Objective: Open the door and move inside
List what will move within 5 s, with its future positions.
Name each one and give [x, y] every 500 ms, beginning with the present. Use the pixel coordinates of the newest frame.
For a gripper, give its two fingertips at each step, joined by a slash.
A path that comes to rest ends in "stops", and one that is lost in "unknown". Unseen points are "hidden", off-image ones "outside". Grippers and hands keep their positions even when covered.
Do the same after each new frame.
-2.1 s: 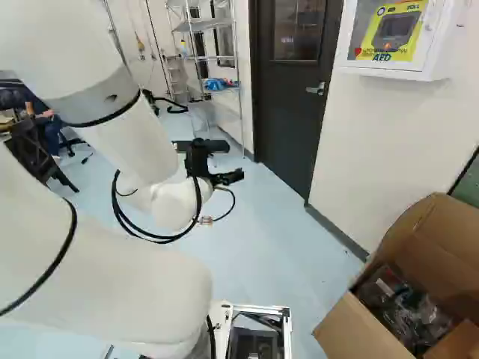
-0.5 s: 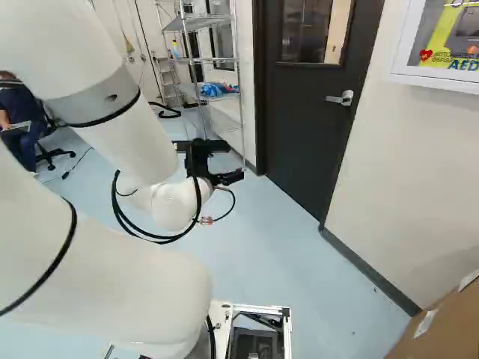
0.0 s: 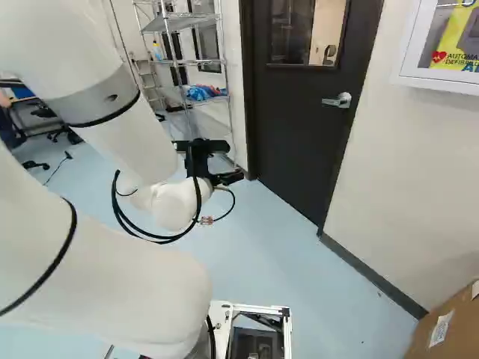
dark door with window and lever handle: [306, 97] [284, 98] [259, 100] [233, 102] [212, 104] [203, 106] [207, 107] [211, 108] stops
black robot gripper: [204, 168]/[240, 171] [204, 167]/[240, 169] [204, 167]/[239, 169] [204, 167]/[239, 169] [204, 167]/[239, 169] [204, 165]/[239, 168] [204, 162]/[239, 164] [204, 158]/[239, 161] [205, 151]/[240, 153] [207, 138]/[240, 141] [210, 126]/[242, 129]

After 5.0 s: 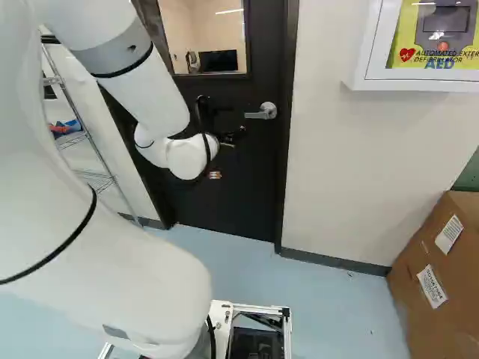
black robot gripper: [210, 126]/[242, 129] [213, 114]/[245, 117] [217, 104]/[247, 106] [221, 98]/[250, 100] [228, 100]/[256, 102] [228, 101]/[256, 104] [227, 107]/[254, 109] [227, 114]/[254, 116] [227, 121]/[254, 123] [228, 127]/[254, 130] [228, 131]/[254, 134]

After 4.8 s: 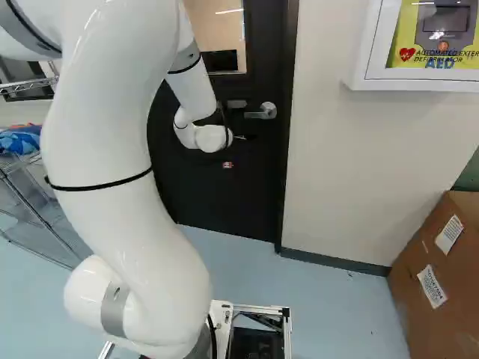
black robot gripper: [228, 132]/[254, 135] [227, 130]/[254, 133] [226, 127]/[254, 130] [225, 118]/[254, 121] [226, 109]/[256, 111] [230, 104]/[260, 107] [233, 107]/[261, 109] [235, 109]/[262, 112] [237, 117]/[263, 119] [237, 123]/[262, 126] [238, 125]/[263, 129]

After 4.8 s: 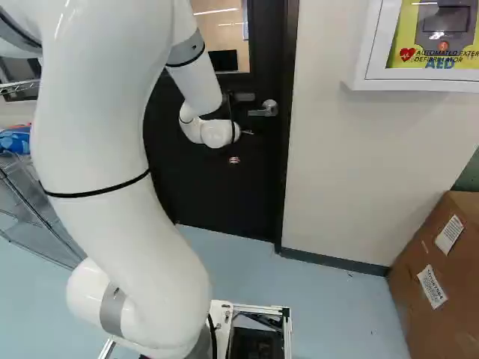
black robot gripper: [237, 125]/[262, 128] [240, 124]/[264, 130] [243, 124]/[267, 133] [246, 121]/[269, 131] [244, 119]/[267, 127] [235, 118]/[257, 123] [226, 117]/[247, 119] [226, 116]/[246, 118] [226, 117]/[247, 119] [225, 118]/[247, 121] [225, 120]/[248, 123]

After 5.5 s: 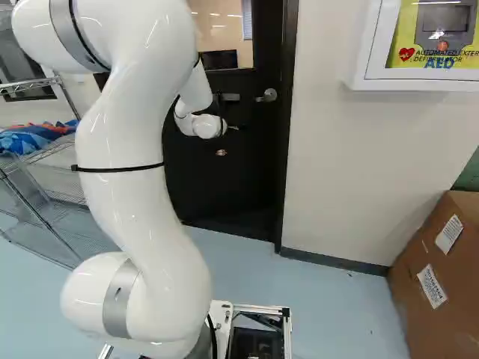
black robot gripper: [222, 123]/[247, 125] [220, 126]/[247, 129] [218, 129]/[246, 132] [216, 132]/[245, 135] [213, 132]/[244, 135] stops

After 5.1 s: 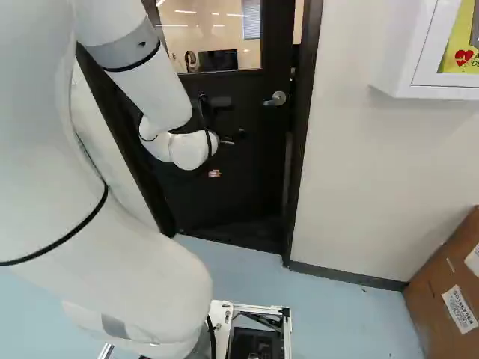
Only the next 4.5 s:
dark door with window and lever handle: [215, 103] [215, 105] [215, 108] [215, 110] stops
black robot gripper: [211, 129]/[242, 132] [211, 129]/[242, 132] [211, 129]/[242, 132] [211, 129]/[242, 132] [211, 129]/[242, 132] [211, 129]/[242, 132] [217, 132]/[248, 137] [223, 134]/[253, 143] [223, 133]/[251, 144] [220, 131]/[247, 141]

